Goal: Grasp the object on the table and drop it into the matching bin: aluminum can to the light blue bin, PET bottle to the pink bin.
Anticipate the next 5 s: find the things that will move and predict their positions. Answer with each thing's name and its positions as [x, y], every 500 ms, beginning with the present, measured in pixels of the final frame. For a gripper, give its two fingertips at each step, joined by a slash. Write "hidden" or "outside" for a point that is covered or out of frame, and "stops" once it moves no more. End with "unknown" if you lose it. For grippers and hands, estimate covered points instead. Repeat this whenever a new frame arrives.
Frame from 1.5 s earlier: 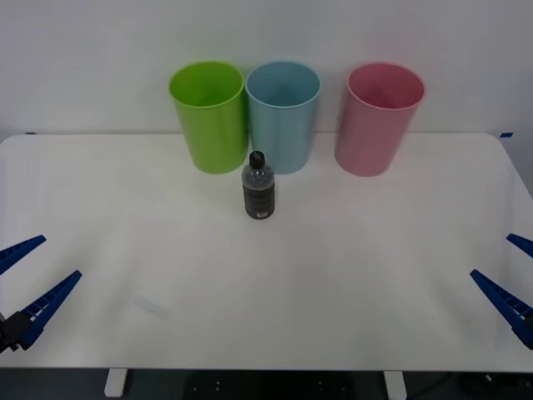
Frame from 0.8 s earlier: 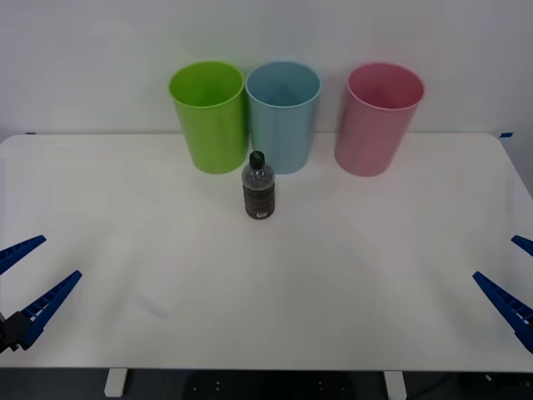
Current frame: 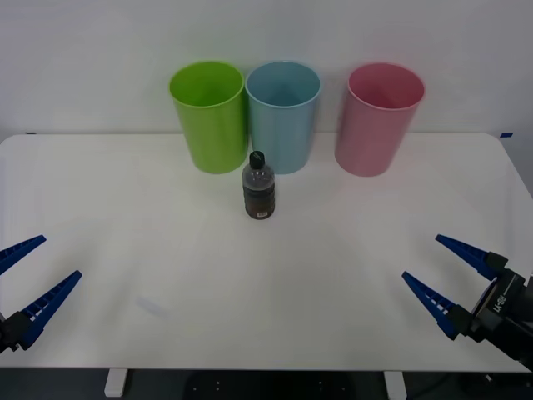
right gripper: [403, 273]/[436, 237] [374, 264]/[409, 228] [345, 254]/[382, 219] [322, 243]/[361, 210] [304, 231]/[345, 200] [285, 220]/[326, 190] [265, 210]/[304, 182] [249, 202]/[287, 176] [238, 199]/[275, 173] [231, 198]/[267, 171] [235, 195]/[264, 174]

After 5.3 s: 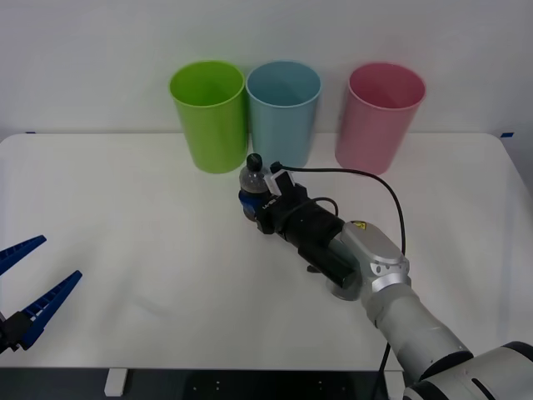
PET bottle with black cap and dark label: [256, 190] [284, 188] [312, 185] [341, 177] [374, 146] [403, 108] [424, 59] [428, 29] [422, 20] [416, 20] [394, 64]
right gripper: [239, 193]/[263, 176] [267, 188]/[291, 172] [295, 184]/[320, 169] [323, 175]/[348, 160] [353, 144]/[378, 131] [379, 105]/[405, 94] [399, 56]/[424, 47] [406, 25]/[430, 17] [401, 15]/[427, 7] [393, 17]/[426, 8] [384, 22]/[424, 12]

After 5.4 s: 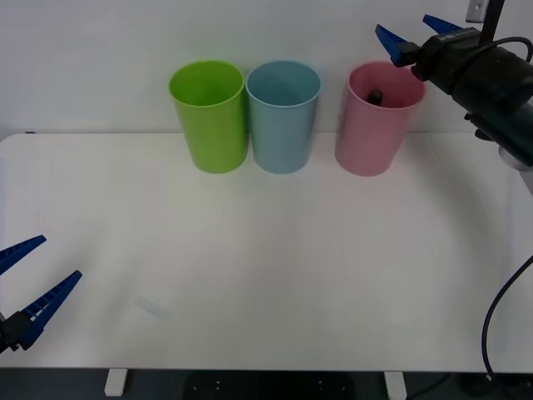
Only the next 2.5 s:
right gripper: [376, 27]/[424, 17] [381, 52]/[428, 39] [380, 98]/[425, 77] [378, 153]/[420, 120] [383, 210]/[421, 167] [388, 239]/[423, 193]

